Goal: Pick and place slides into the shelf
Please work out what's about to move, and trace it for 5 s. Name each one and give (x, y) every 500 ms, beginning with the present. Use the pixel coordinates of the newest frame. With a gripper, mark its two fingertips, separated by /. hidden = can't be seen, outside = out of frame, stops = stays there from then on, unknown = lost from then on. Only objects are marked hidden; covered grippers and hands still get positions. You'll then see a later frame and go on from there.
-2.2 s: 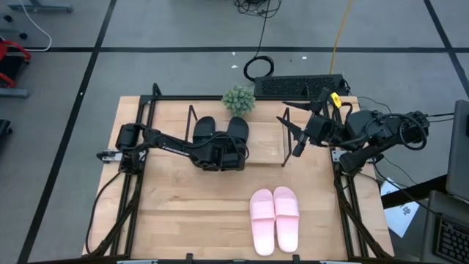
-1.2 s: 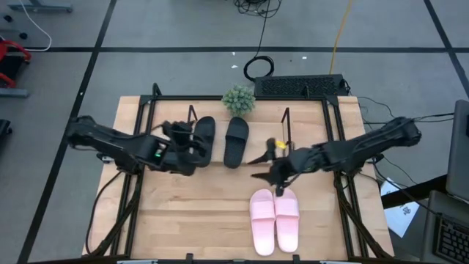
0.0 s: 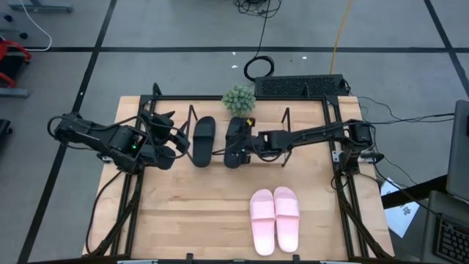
black slide sandal: (236, 142) (236, 142) (236, 142) (236, 142) (235, 141) (232, 142) (228, 142) stops
robot's right gripper: (234, 140)/(235, 131) (237, 140)/(239, 132) (238, 141)/(240, 132) (237, 138)/(238, 130) (238, 132)/(239, 128) (233, 132)/(233, 131) (230, 130)/(230, 130) (228, 131)/(229, 130) (226, 133)/(227, 132) stops

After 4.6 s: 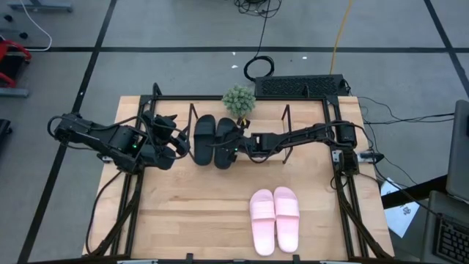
robot's left gripper: (178, 115)/(190, 125) (178, 115)/(190, 125) (178, 115)/(190, 125) (178, 115)/(190, 126) (178, 116)/(190, 126) (185, 128)/(195, 139) (229, 175)/(236, 187) (250, 195)/(257, 207) (254, 203)/(260, 215) (264, 223)/(272, 235) (254, 225)/(264, 234)
robot's right gripper: (225, 136)/(227, 131) (225, 133)/(227, 128) (222, 135)/(224, 130) (222, 134)/(224, 129) (220, 139)/(222, 133) (225, 151)/(225, 144) (264, 140)/(266, 132) (273, 137)/(275, 128) stops

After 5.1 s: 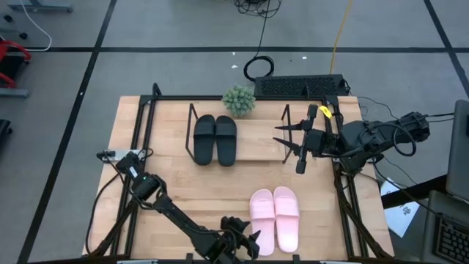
pink slide sandal: (262, 221) (262, 221) (262, 221) (262, 221) (262, 218) (264, 216) (264, 212) (268, 200) (267, 147) (258, 139) (253, 138)
pink slide sandal: (287, 219) (287, 219) (287, 219) (287, 219) (288, 218) (290, 219) (294, 225) stops
robot's left gripper: (251, 222)/(261, 231) (249, 212)/(259, 220) (249, 213)/(259, 222) (248, 211)/(259, 219) (249, 204)/(260, 211) (257, 206)/(257, 206) (257, 199)/(257, 200) (261, 184)/(261, 184) (255, 140)/(255, 140) (244, 130)/(244, 130) (242, 130)/(242, 130)
robot's right gripper: (273, 137)/(275, 128) (273, 138)/(275, 129) (273, 138)/(275, 129) (273, 138)/(275, 129) (273, 138)/(275, 129) (273, 138)/(275, 130) (270, 143)/(271, 135) (281, 131)/(284, 122) (306, 115)/(308, 106) (304, 120)/(306, 110) (299, 124)/(301, 115)

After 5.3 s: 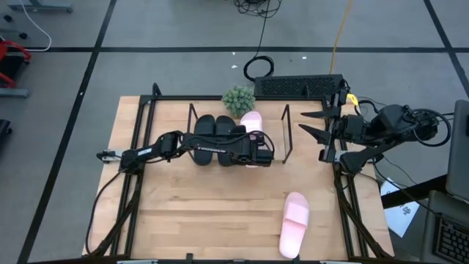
robot's left gripper: (241, 131)/(241, 131) (240, 131)/(240, 131) (241, 128)/(242, 128) (241, 129)/(242, 129) (240, 130)/(243, 130) (240, 130)/(245, 129) (243, 130)/(249, 129) (242, 130)/(248, 129) (241, 131)/(251, 130) (247, 131)/(257, 131) (259, 133)/(265, 141)

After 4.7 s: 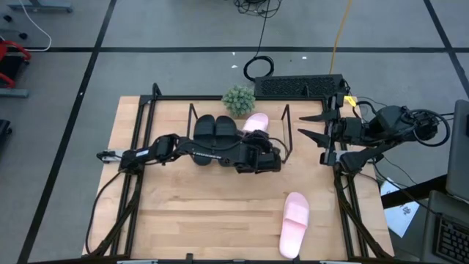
robot's left gripper: (256, 130)/(265, 134) (256, 137)/(258, 145) (255, 129)/(255, 137) (259, 127)/(259, 135) (259, 126)/(259, 135) (258, 126)/(258, 132) (259, 130)/(259, 131) (258, 128)/(258, 128) (255, 128)/(255, 129) (253, 128)/(253, 128) (251, 130)/(251, 130)

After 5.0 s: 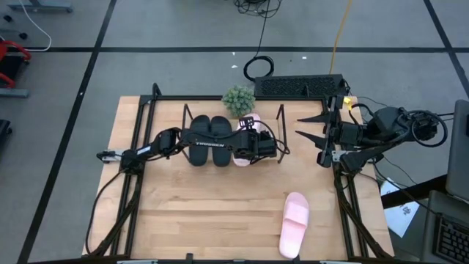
robot's left gripper: (251, 130)/(251, 130) (251, 129)/(251, 129) (251, 128)/(251, 128) (246, 129)/(246, 129) (244, 130)/(244, 130) (245, 127)/(245, 127) (245, 128)/(245, 129) (244, 128)/(245, 131) (246, 127)/(247, 133) (253, 131)/(255, 138) (254, 161)/(257, 169)
robot's right gripper: (296, 130)/(297, 121) (296, 130)/(297, 121) (296, 130)/(297, 121) (296, 134)/(297, 124) (294, 135)/(295, 125) (294, 135)/(295, 125) (294, 135)/(295, 125) (294, 135)/(295, 125) (294, 135)/(295, 125) (293, 136)/(294, 126) (295, 172)/(292, 164)

